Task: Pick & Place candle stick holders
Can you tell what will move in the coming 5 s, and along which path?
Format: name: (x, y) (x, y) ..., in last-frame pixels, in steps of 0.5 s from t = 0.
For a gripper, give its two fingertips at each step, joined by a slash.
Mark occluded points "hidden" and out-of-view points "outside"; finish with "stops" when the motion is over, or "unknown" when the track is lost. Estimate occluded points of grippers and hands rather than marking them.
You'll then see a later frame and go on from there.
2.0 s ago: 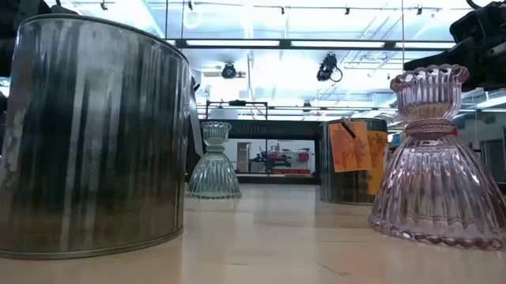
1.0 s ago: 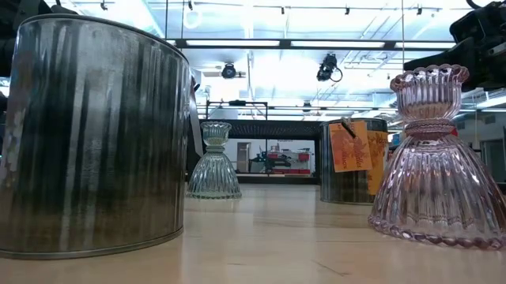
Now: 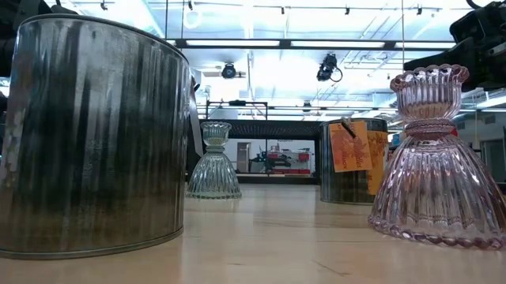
right gripper: (403, 65)/(403, 69) (403, 67)/(396, 71) (398, 54)/(393, 82) (402, 74)/(397, 99) (411, 100)/(402, 117) (411, 109)/(402, 125) (410, 115)/(400, 130) (408, 121)/(398, 136) (397, 130)/(392, 143) (395, 130)/(391, 144) (387, 131)/(383, 144)

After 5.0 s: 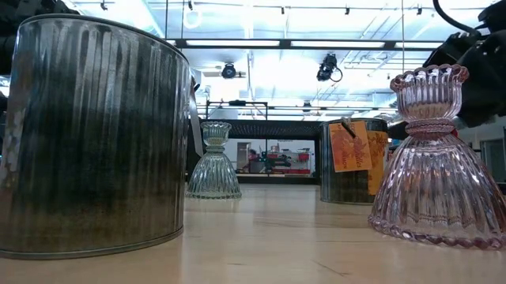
metal candle tin with orange label: (353, 161) (353, 161) (351, 161) (351, 161) (350, 161) (348, 161) (342, 162) (338, 90) (320, 60) (310, 83) (299, 101)
right gripper: (387, 131)/(383, 144) (384, 132)/(376, 147) (381, 131)/(369, 150) (382, 130)/(370, 149) (375, 147)/(362, 156) (348, 176)/(340, 170) (339, 175)/(334, 171) (333, 94)/(329, 105) (309, 62)/(314, 76) (297, 84)/(305, 93) (286, 103)/(298, 110)

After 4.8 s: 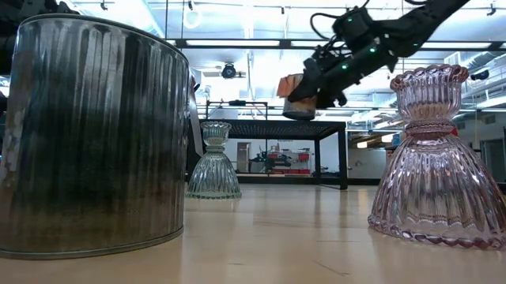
metal candle tin with orange label: (301, 97) (296, 106) (297, 111) stops
right gripper: (288, 99)/(299, 106) (282, 110)/(296, 114) (284, 114)/(297, 119) (284, 119)/(298, 123) (283, 119)/(297, 124) (284, 112)/(298, 118) (281, 107)/(297, 113) (280, 105)/(296, 111) (285, 85)/(300, 93) (291, 43)/(301, 58) (326, 12)/(330, 27)

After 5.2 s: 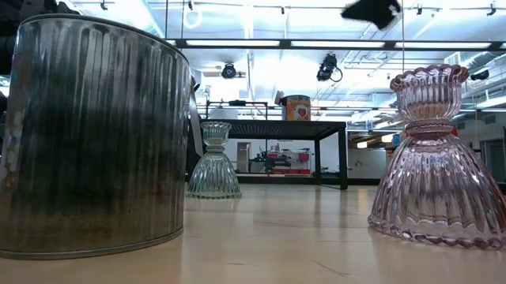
pink glass candlestick holder: (436, 159) (436, 159) (436, 159) (436, 159) (436, 159) (438, 150) (410, 82) (365, 41) (325, 42) (310, 82) (304, 103)
right gripper: (340, 0)/(342, 14) (387, 76)/(398, 85) (411, 87)/(387, 103) (423, 99)/(390, 115) (417, 104)/(383, 117) (427, 91)/(386, 107) (402, 36)/(362, 53) (360, 9)/(338, 22) (322, 21)/(319, 29) (304, 64)/(305, 69) (297, 87)/(299, 89)

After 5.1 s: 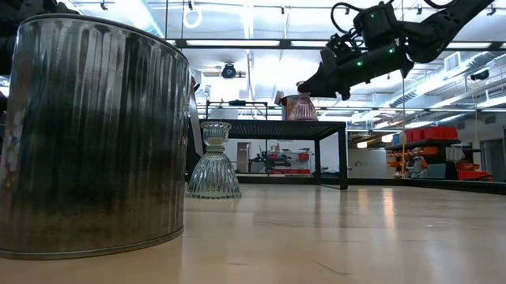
right gripper: (297, 88)/(299, 91) (298, 90)/(302, 93) (297, 87)/(304, 93) (296, 80)/(304, 88) (295, 74)/(303, 82) (295, 73)/(303, 81) (294, 72)/(302, 80) (294, 66)/(302, 76) (295, 58)/(302, 69) (303, 40)/(307, 54) (312, 31)/(314, 47)
left gripper: (103, 68)/(104, 73) (103, 68)/(104, 73) (103, 68)/(104, 73) (103, 68)/(104, 73) (105, 64)/(106, 70) (109, 55)/(111, 63) (112, 49)/(115, 62) (115, 43)/(117, 65) (101, 77)/(107, 95) (97, 106)/(106, 120) (100, 122)/(109, 133)

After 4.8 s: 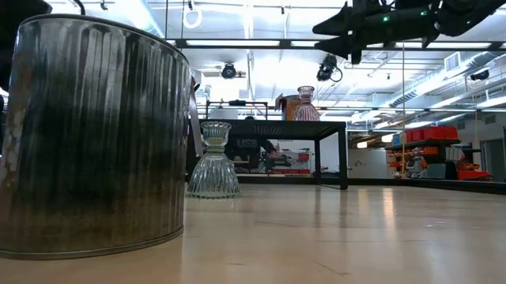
right gripper: (312, 29)/(314, 46) (312, 34)/(315, 49) (312, 36)/(315, 50) (312, 37)/(315, 51) (312, 39)/(315, 53) stops
left gripper: (99, 118)/(108, 130) (101, 127)/(111, 138) (106, 136)/(115, 144) (114, 143)/(122, 150) (123, 150)/(130, 155) (130, 155)/(138, 158) (131, 157)/(139, 159) (135, 158)/(142, 160) (140, 159)/(145, 161) (160, 133)/(159, 138) (189, 89)/(180, 99)

